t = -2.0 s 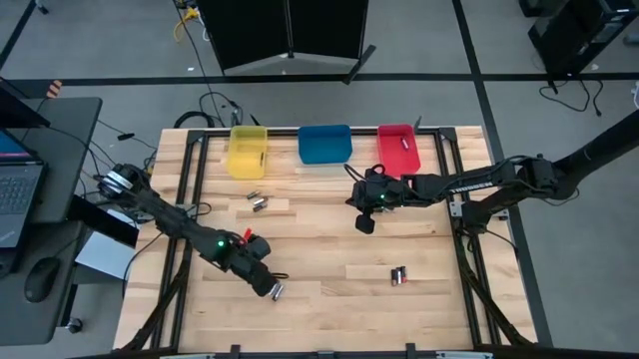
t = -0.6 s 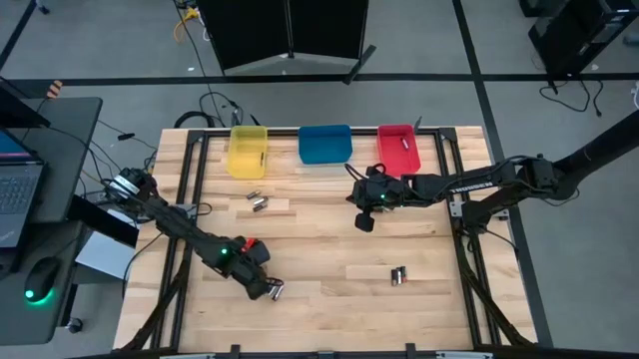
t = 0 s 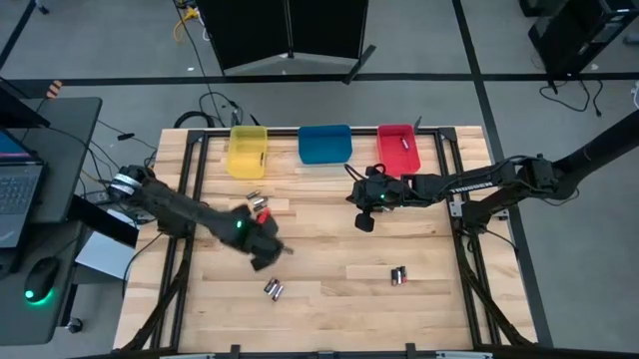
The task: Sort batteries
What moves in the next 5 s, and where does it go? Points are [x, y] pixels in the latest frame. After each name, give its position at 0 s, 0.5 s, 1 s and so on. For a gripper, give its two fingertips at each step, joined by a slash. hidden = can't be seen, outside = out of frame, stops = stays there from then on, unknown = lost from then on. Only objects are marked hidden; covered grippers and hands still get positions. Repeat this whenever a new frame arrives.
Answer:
robot's left gripper: [259, 232]/[260, 234] [254, 167]/[256, 169] [251, 151]/[253, 152] [250, 156]/[252, 157] [251, 148]/[256, 152] [268, 139]/[270, 141] [286, 165]/[287, 167] [283, 164]/[284, 165] [294, 196]/[294, 196] [303, 203]/[303, 203] [306, 204]/[306, 204]
robot's right gripper: [346, 200]/[347, 199] [347, 200]/[347, 199] [346, 201]/[347, 201] [346, 201]/[347, 200] [346, 201]/[347, 200] [346, 201]/[346, 200] [343, 202]/[344, 201] [343, 203]/[343, 202] [348, 210]/[349, 208] [360, 220]/[362, 211] [366, 213]/[368, 202]

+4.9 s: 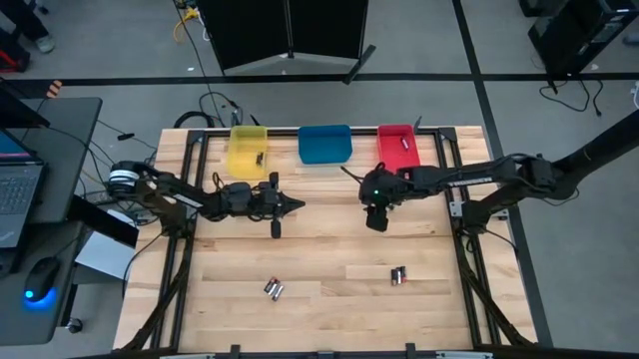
robot's left gripper: [306, 204]/[306, 204] [306, 205]/[306, 205] [306, 205]/[306, 205] [306, 205]/[306, 205] [306, 205]/[306, 205] [306, 204]/[306, 205] [300, 176]/[300, 176] [289, 154]/[289, 154] [289, 159]/[289, 159] [290, 164]/[290, 166] [289, 154]/[289, 162]
robot's right gripper: [365, 211]/[367, 200] [371, 217]/[372, 207] [365, 218]/[365, 215] [324, 166]/[325, 163] [326, 149]/[326, 146] [350, 138]/[351, 135] [363, 140]/[364, 137] [351, 155]/[352, 153] [345, 195]/[345, 193] [303, 168]/[303, 165] [293, 153]/[293, 150]

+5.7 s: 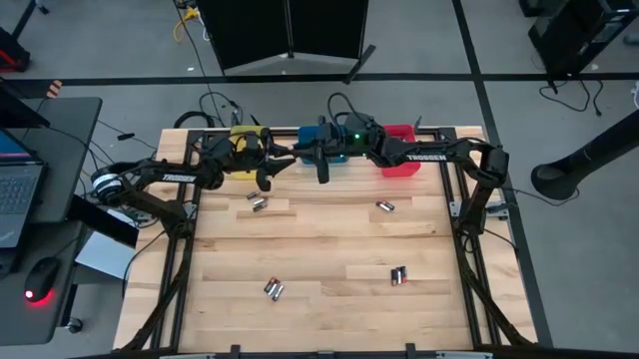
black battery: [290, 153] [289, 154] [293, 155] [298, 153] hidden hidden hidden hidden [251, 151] stops
robot's left gripper: [296, 150]/[296, 159] [299, 156]/[299, 160] [299, 153]/[299, 156] [298, 151]/[299, 154] [293, 145]/[294, 148] [252, 135]/[254, 137] [250, 149]/[252, 151] [248, 150]/[253, 153] [247, 130]/[252, 133] [276, 157]/[278, 161] [292, 201]/[292, 205]
robot's right gripper: [291, 151]/[291, 148] [290, 154]/[290, 151] [290, 153]/[291, 145] [291, 148]/[292, 136] [306, 136]/[308, 126] [322, 144]/[322, 143] [324, 151]/[324, 150] [325, 153]/[326, 152] [326, 152]/[327, 151] [330, 177]/[330, 176] [333, 217]/[333, 215]

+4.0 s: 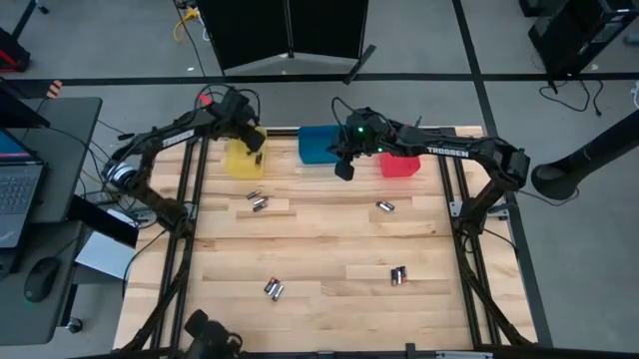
robot's left gripper: [247, 130]/[252, 133] [276, 157]/[278, 161] [292, 201]/[292, 205] [286, 251]/[285, 255] [269, 291]/[269, 292] [276, 296]/[277, 299] [278, 291]/[282, 298] [278, 289]/[284, 297] [279, 291]/[285, 299] [279, 295]/[280, 299] [294, 273]/[294, 276]
robot's right gripper: [326, 152]/[327, 151] [330, 177]/[330, 176] [333, 217]/[333, 215] [336, 241]/[336, 237] [330, 258]/[330, 254] [331, 262]/[331, 258] [331, 263]/[331, 259] [331, 263]/[331, 259] [331, 263]/[331, 259] [332, 263]/[332, 259] [345, 252]/[344, 249]

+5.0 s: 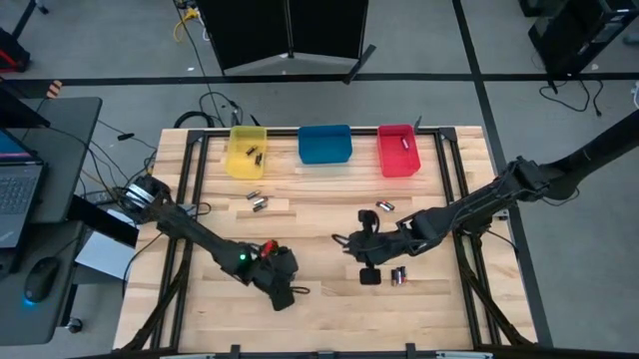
silver battery: hidden hidden [323, 218] [326, 183] [329, 186] [333, 189] [335, 188] [341, 167] [391, 141] hidden hidden
robot's left gripper: [294, 273]/[294, 276] [320, 249]/[321, 251] [324, 216]/[323, 218] [327, 182]/[327, 184] [331, 185]/[331, 187] [336, 185]/[336, 188] [338, 182]/[337, 187] [331, 168]/[330, 176] [313, 160]/[313, 168] [309, 155]/[310, 163] [308, 154]/[309, 162]
robot's right gripper: [345, 252]/[344, 249] [349, 242]/[349, 242] [341, 225]/[342, 223] [332, 198]/[334, 189] [330, 195]/[332, 185] [331, 194]/[332, 187] [331, 192]/[331, 188] [340, 170]/[341, 167] [388, 149]/[391, 148] [393, 148]/[396, 148] [393, 155]/[396, 154]

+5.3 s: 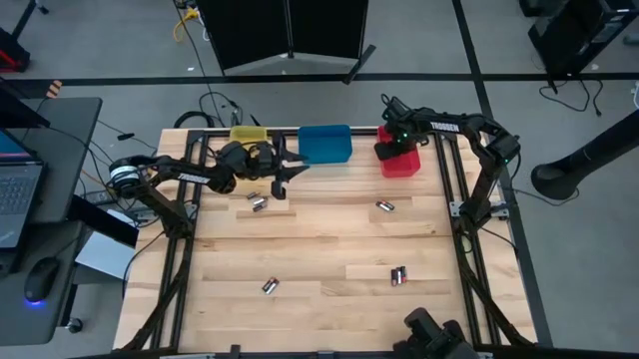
robot's right gripper: [391, 156]/[398, 154] [394, 148]/[402, 143] [382, 185]/[383, 184] [385, 238]/[385, 237] [398, 272]/[401, 259] [408, 282]/[410, 263] [406, 283]/[407, 263] stops

